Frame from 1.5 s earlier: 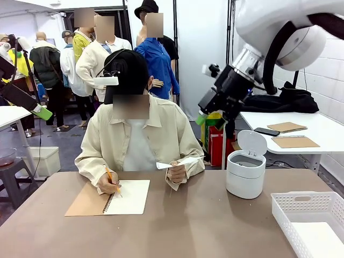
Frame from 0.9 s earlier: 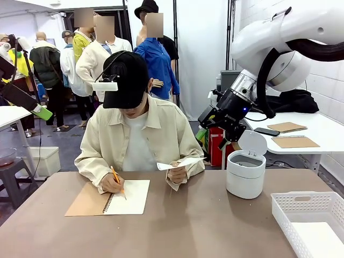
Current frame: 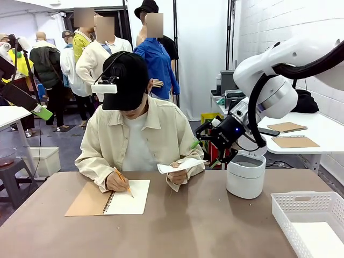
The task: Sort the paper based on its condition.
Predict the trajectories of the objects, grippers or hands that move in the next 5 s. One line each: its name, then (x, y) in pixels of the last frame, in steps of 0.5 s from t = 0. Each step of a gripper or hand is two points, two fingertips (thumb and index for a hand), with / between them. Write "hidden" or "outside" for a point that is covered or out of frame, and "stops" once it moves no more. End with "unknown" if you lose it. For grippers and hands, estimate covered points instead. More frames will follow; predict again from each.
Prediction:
white notebook sheet: (182, 166) (182, 166) (182, 166) (182, 165) (183, 167) (193, 164) (220, 152) (258, 142) (292, 160) (315, 178) (317, 186)
hand on the left: (127, 183)/(128, 187) (124, 184)/(124, 189) (122, 185)/(121, 190) (122, 185)/(121, 190) (124, 184)/(123, 189) (124, 183)/(123, 188) (124, 182)/(123, 187) (124, 183)/(123, 188) (125, 182)/(124, 187) (125, 181)/(124, 186) (126, 180)/(126, 185)
robot's right gripper: (208, 168)/(190, 150) (199, 175)/(182, 156) (191, 174)/(182, 160) (186, 169)/(185, 167) (184, 166)/(184, 166) (188, 155)/(188, 155) (220, 137)/(219, 136) (259, 131)/(259, 131) (296, 153)/(296, 153) (315, 174)/(314, 174) (313, 174)/(313, 174)

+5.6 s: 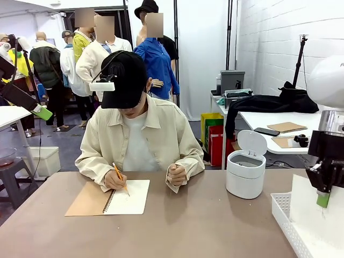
white notebook sheet: (328, 219) (321, 230) (319, 234) (323, 234) (325, 239) (325, 245) stops
hand on the left: (126, 181)/(125, 185) (125, 181)/(124, 186) (124, 182)/(123, 186) (122, 182)/(121, 187) (123, 182)/(122, 187) (124, 181)/(123, 186) (123, 182)/(122, 187) (121, 183)/(120, 188) stops
robot's right gripper: (324, 206)/(323, 206) (318, 221)/(317, 221) (318, 228)/(318, 228) (330, 231)/(327, 230) outside outside/(343, 202) outside/(331, 188) outside/(332, 188) (319, 162)/(297, 171) (249, 119)/(234, 127) (216, 97)/(200, 102)

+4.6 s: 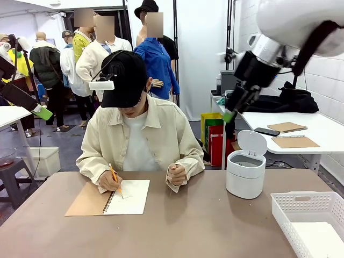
white notebook sheet: (127, 197) (127, 197) (127, 197) (127, 197) (127, 196) (127, 194) (128, 191) (129, 188) (133, 187) (131, 185) (124, 181)
orange pencil: (116, 181) (115, 181) (114, 182) (102, 187) (96, 192) (98, 195) (98, 195) (99, 195) (99, 195) (104, 186) (102, 180)
hand on the left: (121, 182)/(119, 188) (120, 182)/(118, 187) (118, 183)/(116, 188) (106, 188)/(105, 194) (101, 194)/(99, 200) (104, 198)/(103, 203) (104, 198)/(103, 203) (104, 198)/(103, 203) (104, 198)/(103, 203) (111, 188)/(109, 194) (110, 180)/(107, 186)
hand on the right: (173, 167)/(169, 171) (173, 167)/(169, 171) (173, 167)/(169, 171) (147, 188)/(146, 198) (131, 200)/(130, 210) (135, 196)/(131, 200) (135, 191)/(137, 197) (141, 189)/(141, 193) (148, 188)/(147, 192) (146, 185)/(146, 190) (141, 178)/(139, 184)
robot's right gripper: (239, 114)/(225, 121) (213, 95)/(198, 99) (208, 92)/(191, 96) (205, 95)/(187, 98) stops

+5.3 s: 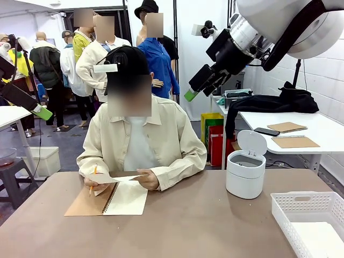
white notebook sheet: (116, 178) (129, 169) (168, 156) (171, 157) (176, 160) (180, 162) (181, 162) (182, 162) (182, 161) (182, 160) (181, 155)
orange pencil: (93, 180) (95, 178) (97, 182) (97, 182) (104, 181) (119, 181) (120, 183) (120, 182) stops
hand on the left: (99, 178)/(97, 184) (99, 175)/(97, 180) (103, 180)/(101, 184) (102, 180)/(101, 184) (106, 181)/(109, 187) (121, 182)/(122, 187) (124, 184)/(124, 188) (124, 183)/(124, 188) (126, 183)/(126, 188) stops
hand on the right: (137, 171)/(132, 179) (149, 175)/(148, 178) (172, 162)/(168, 169) (174, 162)/(170, 168) (176, 162)/(171, 168) stops
robot's right gripper: (205, 95)/(187, 99) (205, 95)/(187, 99) (205, 95)/(187, 99) (207, 100)/(189, 102) (217, 125)/(197, 120) (218, 153)/(197, 141) (211, 160)/(191, 145) (209, 163)/(191, 145) (196, 168)/(183, 146) (190, 164)/(180, 148) (185, 159)/(183, 154)

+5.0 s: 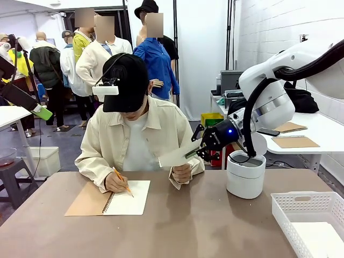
white notebook sheet: (181, 155) (182, 155) (187, 157) (203, 155) (231, 147) (278, 163) (317, 186) (320, 195) (318, 206) (315, 217) (315, 225)
robot's right gripper: (185, 159)/(183, 154) (185, 156)/(184, 156) (185, 155)/(185, 155) (190, 143)/(190, 143) (224, 137)/(224, 137) (278, 157)/(277, 157) (317, 184)/(317, 184) (318, 189)/(318, 189) (303, 206)/(303, 206) (306, 217)/(306, 217) (319, 219)/(313, 218)

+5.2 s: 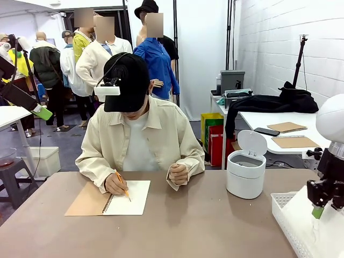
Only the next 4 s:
white notebook sheet: (317, 226) (320, 233) (321, 240) stops
robot's right gripper: (330, 219)/(316, 218) outside/(321, 209) outside/(317, 195) (341, 182)/(315, 193) (320, 181)/(299, 193) (254, 156)/(241, 169) (219, 127)/(204, 135) (197, 109)/(181, 115) (186, 101)/(171, 108)

